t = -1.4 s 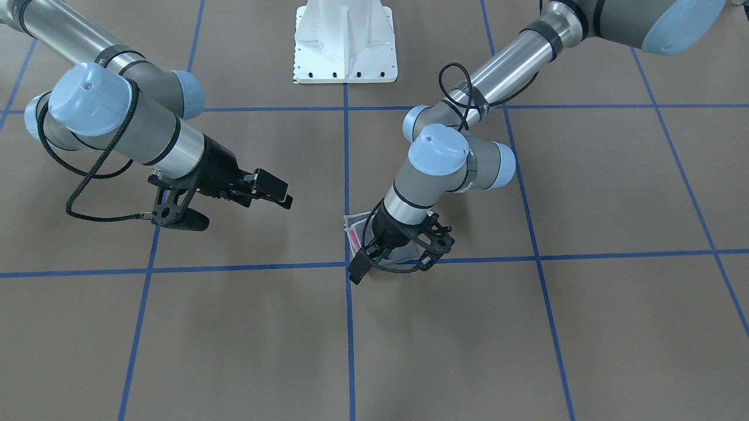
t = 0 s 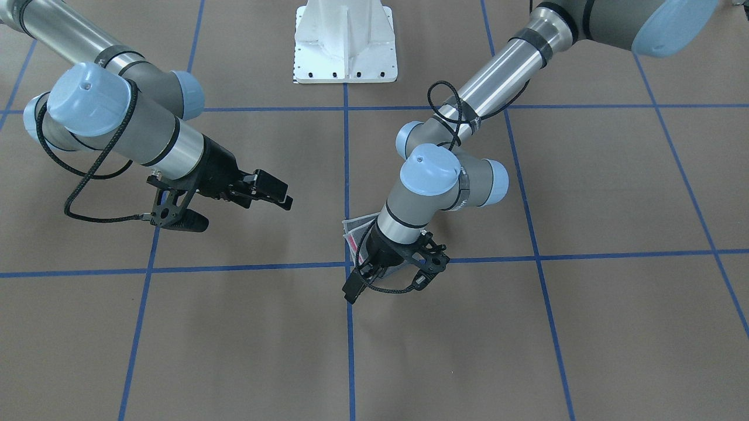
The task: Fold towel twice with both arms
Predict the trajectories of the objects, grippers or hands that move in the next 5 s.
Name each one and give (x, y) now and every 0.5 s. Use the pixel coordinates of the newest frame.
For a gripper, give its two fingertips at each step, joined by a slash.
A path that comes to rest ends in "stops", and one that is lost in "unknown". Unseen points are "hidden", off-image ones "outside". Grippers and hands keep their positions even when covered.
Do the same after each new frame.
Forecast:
robot's left gripper: (376, 278)/(350, 301) (392, 294)/(364, 319) (467, 304)/(437, 329) (594, 299)/(560, 312) (669, 254)/(618, 260) outside/(685, 189) outside/(720, 162) outside outside outside outside
robot's right gripper: (290, 206)/(253, 205) (284, 213)/(246, 212) (225, 234)/(187, 231) (137, 258)/(92, 258) (40, 252)/outside outside outside outside outside stops

